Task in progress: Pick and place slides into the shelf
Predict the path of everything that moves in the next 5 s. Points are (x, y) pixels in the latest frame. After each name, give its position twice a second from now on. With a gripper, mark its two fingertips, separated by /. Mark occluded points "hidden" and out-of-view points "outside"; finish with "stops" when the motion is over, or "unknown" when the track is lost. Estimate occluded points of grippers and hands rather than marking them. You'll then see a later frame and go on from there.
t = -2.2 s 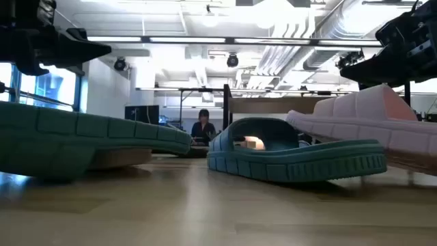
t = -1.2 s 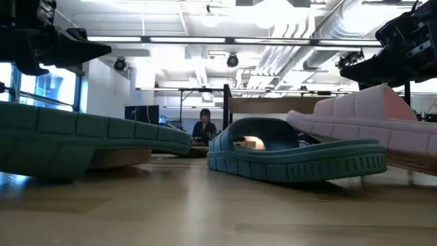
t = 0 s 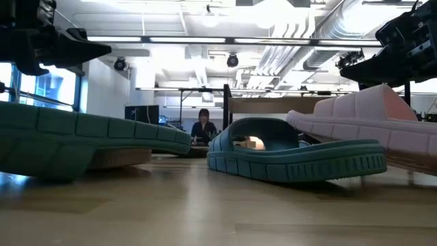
pink slide sandal: (379, 128) (379, 128) (379, 128) (379, 128) (379, 128) (379, 128) (379, 128) (378, 125) (378, 122) (385, 132) (392, 143)
robot's left gripper: (111, 50)/(111, 50) (111, 48)/(111, 48) (106, 34)/(106, 34) (104, 33)/(104, 33) (104, 33)/(104, 33) (105, 34)/(105, 34) (109, 38)/(109, 38) stops
robot's right gripper: (342, 73)/(342, 73) (339, 45)/(339, 45) outside outside (395, 26)/(395, 26) (433, 77)/(433, 77) (420, 99)/(403, 87) (388, 117)/(373, 102) (367, 112)/(366, 111) (376, 91)/(376, 91) (385, 121)/(385, 121)

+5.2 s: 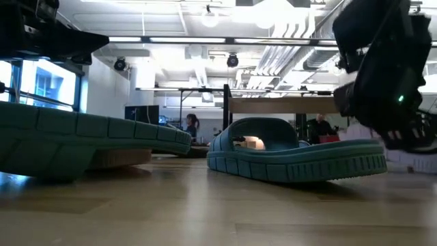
pink slide sandal: (395, 147) (394, 149) (393, 150) (393, 150) (393, 150) (393, 150) (393, 150) (392, 150) (391, 150) (388, 150) (384, 150)
robot's right gripper: (388, 125)/(388, 125) (372, 135)/(372, 135) (372, 139)/(371, 137) (376, 144)/(371, 129) (391, 133)/(386, 122) outside outside outside outside/(430, 140) outside/(420, 144) (425, 162)/(413, 147)

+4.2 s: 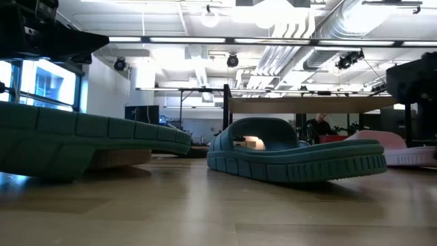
pink slide sandal: (391, 150) (387, 150) (382, 150) (376, 148) (367, 147) (357, 146) (355, 145) (357, 147) (357, 146) (360, 148) (364, 148)
robot's right gripper: outside/(425, 140) (431, 159)/(416, 143) (419, 163)/(412, 155) (413, 146)/(413, 146) (387, 144)/(387, 144) (377, 144)/(377, 144) (388, 155)/(388, 155) (390, 157)/(390, 157) (388, 160)/(388, 155) (388, 163)/(386, 152) (387, 163)/(384, 148)

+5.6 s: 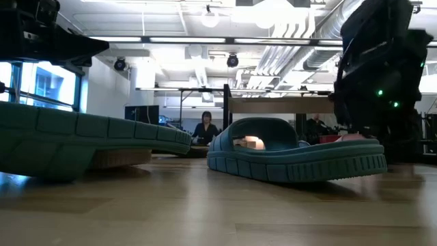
robot's left gripper: (109, 46)/(109, 46) (109, 46)/(109, 46) (87, 29)/(87, 29) (104, 50)/(103, 50) (112, 53)/(112, 53) (91, 93)/(91, 93) (73, 123)/(71, 124) (83, 126)/(69, 132) (98, 125)/(85, 136) (103, 122)/(92, 134) (105, 123)/(94, 138)
robot's right gripper: (388, 159)/(384, 138) (384, 116)/(367, 102) outside (425, 53)/(365, 52) (420, 69)/(368, 63) (425, 76)/(378, 67) (431, 78)/(383, 69) (434, 79)/(384, 70) (423, 77)/(378, 67) stops

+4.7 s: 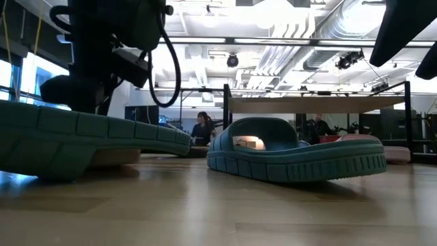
pink slide sandal: (89, 148) (89, 148) (89, 145) hidden hidden hidden (192, 40) (202, 40) (204, 42) (204, 45) (204, 48)
green slide sandal: (72, 139) (72, 138) (70, 135) (70, 122) (81, 124) (111, 146) (128, 160) stops
robot's left gripper: (105, 119)/(95, 132) (104, 128)/(93, 142) (102, 133)/(102, 134) (110, 99)/(110, 99) (138, 82)/(138, 82) (169, 61)/(169, 61) (208, 52)/(208, 52) (213, 53)/(213, 53) (215, 52)/(215, 53) (215, 53)/(215, 53) (215, 53)/(215, 58)
robot's right gripper: (423, 76)/(378, 67) (419, 75)/(376, 65) (415, 74)/(373, 64) (400, 70)/(365, 59) (401, 70)/(365, 59) (377, 48)/(345, 30) outside (237, 3)/outside outside (212, 17)/(208, 4) (211, 10)/(211, 9)

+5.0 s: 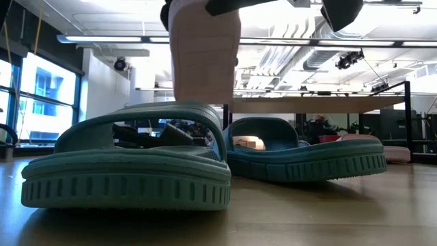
pink slide sandal: (204, 48) (233, 67) (331, 104) (341, 131) (335, 137) (329, 144) (328, 146) (328, 147) (327, 139) (324, 132) (323, 130)
robot's left gripper: (215, 53)/(215, 58) (214, 43)/(213, 52) (208, 18)/(206, 22) (209, 18)/(208, 24) (210, 17)/(210, 23) (216, 37)/(217, 46) (221, 57)/(220, 66) (288, 93)/(282, 116) (310, 87)/(307, 111) (318, 98)/(314, 124) (310, 105)/(309, 128)
robot's right gripper: (211, 10)/(211, 9) (239, 36)/(239, 36) (342, 66)/(341, 65) (346, 104)/(346, 104) (333, 126)/(332, 126) (319, 134)/(319, 134) (313, 144)/(313, 144) (317, 141)/(317, 141) (330, 125)/(330, 125) (332, 120)/(332, 119) (328, 111)/(328, 111)

